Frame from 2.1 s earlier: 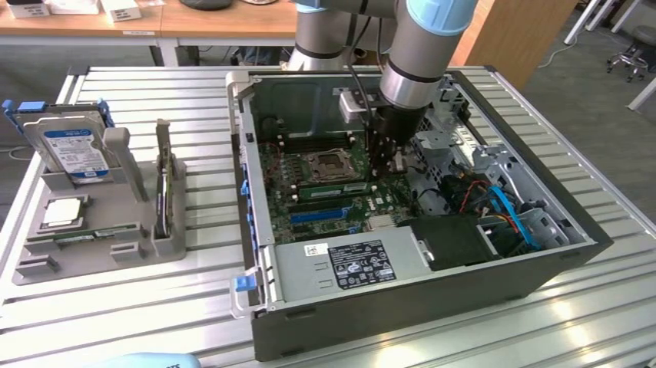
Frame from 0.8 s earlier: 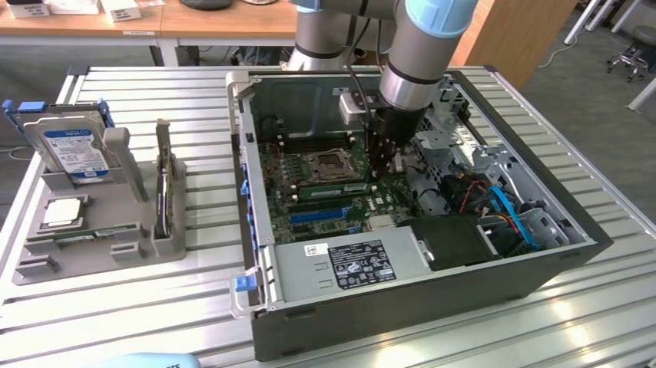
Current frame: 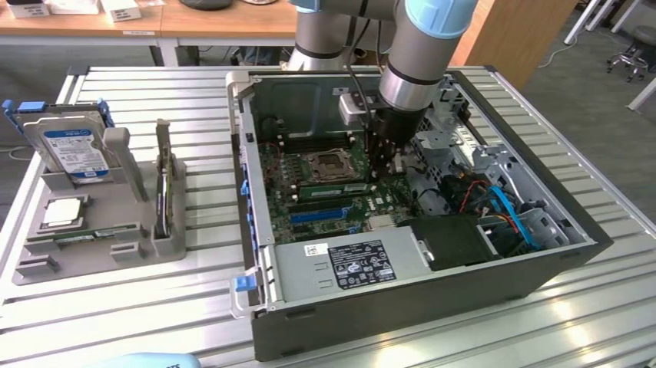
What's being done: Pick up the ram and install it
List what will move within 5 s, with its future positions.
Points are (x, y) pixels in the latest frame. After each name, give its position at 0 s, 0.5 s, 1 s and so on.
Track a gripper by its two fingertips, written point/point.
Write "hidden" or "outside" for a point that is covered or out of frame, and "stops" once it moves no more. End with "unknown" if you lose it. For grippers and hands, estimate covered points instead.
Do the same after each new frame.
gripper: (368, 180)/(368, 181) (368, 179)/(368, 180) (369, 177)/(369, 177) (370, 173)/(370, 173) (371, 171)/(371, 171) (370, 171)/(370, 171) (364, 171)/(364, 172) (357, 172)/(357, 172) (350, 173)/(350, 173) (343, 173)/(343, 174) (336, 174)/(336, 174)

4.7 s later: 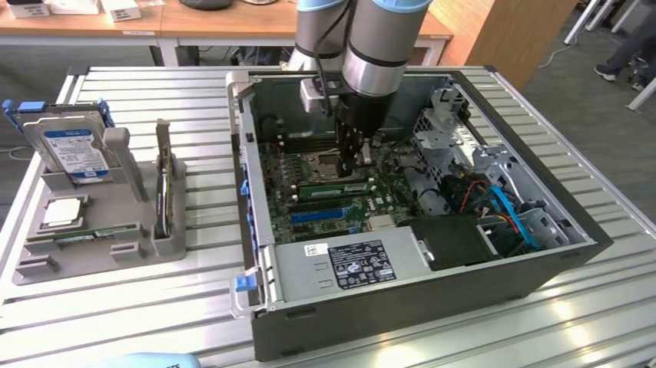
gripper: (340, 174)/(340, 174) (334, 174)/(334, 174) (328, 175)/(328, 175) (323, 175)/(323, 175) (322, 175)/(323, 176) (322, 176)/(322, 176) (322, 177)/(322, 178) stops

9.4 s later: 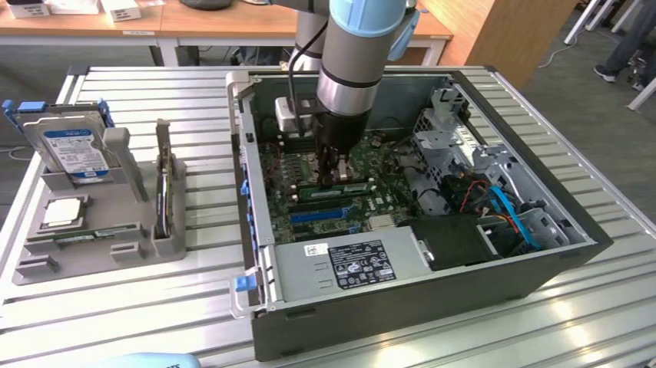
gripper: (321, 187)/(321, 187) (321, 187)/(321, 187) (321, 188)/(321, 188) (321, 188)/(321, 188) (321, 188)/(321, 188) (321, 185)/(321, 186) (322, 180)/(322, 180) (324, 173)/(324, 173) (324, 170)/(324, 170) (324, 170)/(324, 170) (330, 170)/(330, 170)

